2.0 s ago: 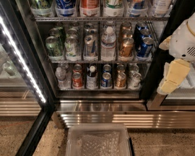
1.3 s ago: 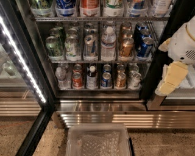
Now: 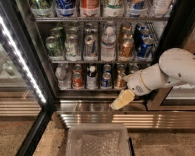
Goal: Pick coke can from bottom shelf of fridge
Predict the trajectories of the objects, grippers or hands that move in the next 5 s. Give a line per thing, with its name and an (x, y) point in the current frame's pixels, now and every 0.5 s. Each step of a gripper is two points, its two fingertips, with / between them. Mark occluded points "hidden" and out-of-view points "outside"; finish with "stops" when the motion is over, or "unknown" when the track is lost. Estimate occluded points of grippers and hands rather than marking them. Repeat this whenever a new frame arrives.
robot gripper: (112, 107)/(123, 78) (112, 109)/(125, 81) (106, 109)/(119, 83) (96, 107)/(110, 86) (87, 104)/(101, 85) (87, 105)/(99, 86) (83, 110)/(94, 91) (82, 106)/(90, 94) (85, 102)/(85, 98) (82, 100)/(83, 97) (78, 99)/(80, 94)

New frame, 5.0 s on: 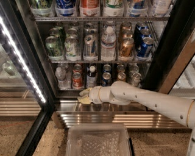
dark bottle with white cap: (92, 78) (92, 78) (92, 78) (92, 78) (92, 78) (92, 78) (93, 77) (93, 77) (93, 77) (94, 77) (96, 76)
robot gripper: (78, 99)/(80, 94) (77, 97)/(80, 92) (77, 99)/(80, 91) (74, 98)/(80, 85) (73, 94)/(80, 82) (75, 92)/(81, 80) (79, 90)/(86, 79) (79, 90)/(85, 78) (77, 90)/(84, 78) (74, 89)/(81, 77) (73, 90)/(83, 75)

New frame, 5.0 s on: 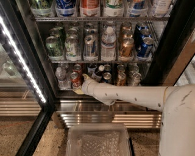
robot gripper: (73, 90)/(83, 75) (74, 91)/(85, 74) (74, 91)/(84, 76) (72, 91)/(83, 77) (70, 90)/(81, 76) (70, 89)/(79, 76) (70, 88)/(78, 76) (70, 88)/(78, 76) (70, 87)/(78, 75) (70, 86)/(80, 74) (70, 86)/(80, 74)

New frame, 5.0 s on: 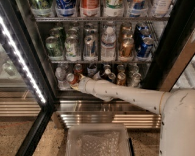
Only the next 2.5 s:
red coke can: (74, 79) (74, 87) (74, 95) (78, 102) (84, 99) (90, 92)
red coke can: (79, 71) (78, 75) (78, 80) stops
robot gripper: (70, 86)/(80, 74) (69, 94)/(79, 81) (69, 102)/(78, 87) (71, 109)/(79, 93) (76, 106)/(86, 91) (82, 98)/(95, 85)

